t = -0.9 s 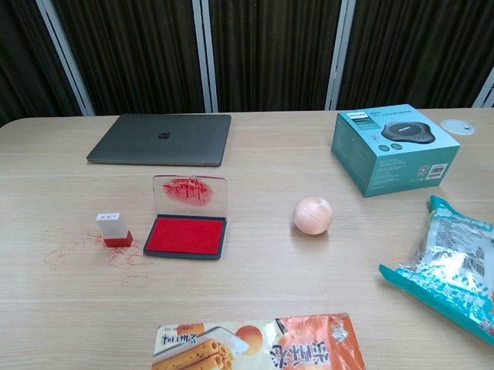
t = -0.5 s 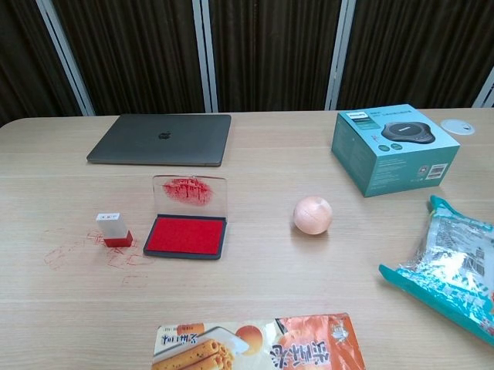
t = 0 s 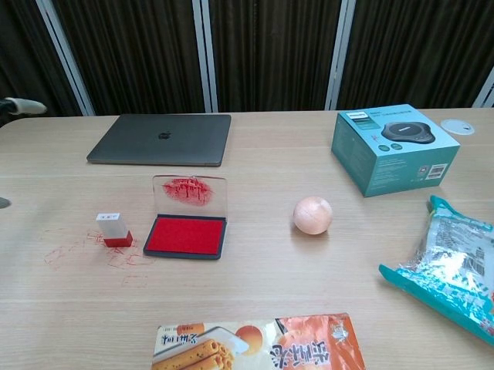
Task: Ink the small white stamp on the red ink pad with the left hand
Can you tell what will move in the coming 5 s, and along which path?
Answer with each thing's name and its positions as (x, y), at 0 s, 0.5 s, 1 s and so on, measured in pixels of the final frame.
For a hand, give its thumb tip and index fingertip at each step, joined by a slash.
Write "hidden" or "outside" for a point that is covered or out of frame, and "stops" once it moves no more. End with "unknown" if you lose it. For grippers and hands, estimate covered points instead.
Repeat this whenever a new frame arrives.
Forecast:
small white stamp with red base: (114, 230) (114, 230) (114, 230) (114, 230) (114, 230) (113, 232) (119, 217) (166, 203) (174, 216) (181, 224) (182, 228)
left robot hand: (9, 203)/(45, 109) (79, 228)/(108, 173) (100, 230)/(117, 200) (106, 227)/(119, 206) (110, 227)/(120, 213) (112, 227)/(116, 217) (119, 210)/(121, 200) (167, 196)/(168, 185) (176, 208)/(177, 198) (185, 218)/(186, 207) (187, 224)/(188, 212)

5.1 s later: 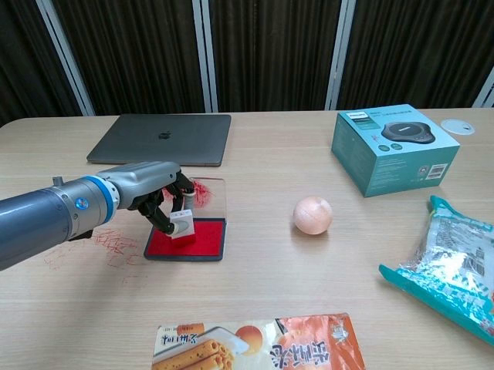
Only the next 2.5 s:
small white stamp with red base: (182, 228) (157, 207) (110, 217) (106, 228) stops
left robot hand: (187, 225)/(188, 213) (161, 203)/(162, 191) (113, 212)/(115, 200) (107, 227)/(112, 215) (97, 221)/(107, 205) (83, 202)/(94, 183)

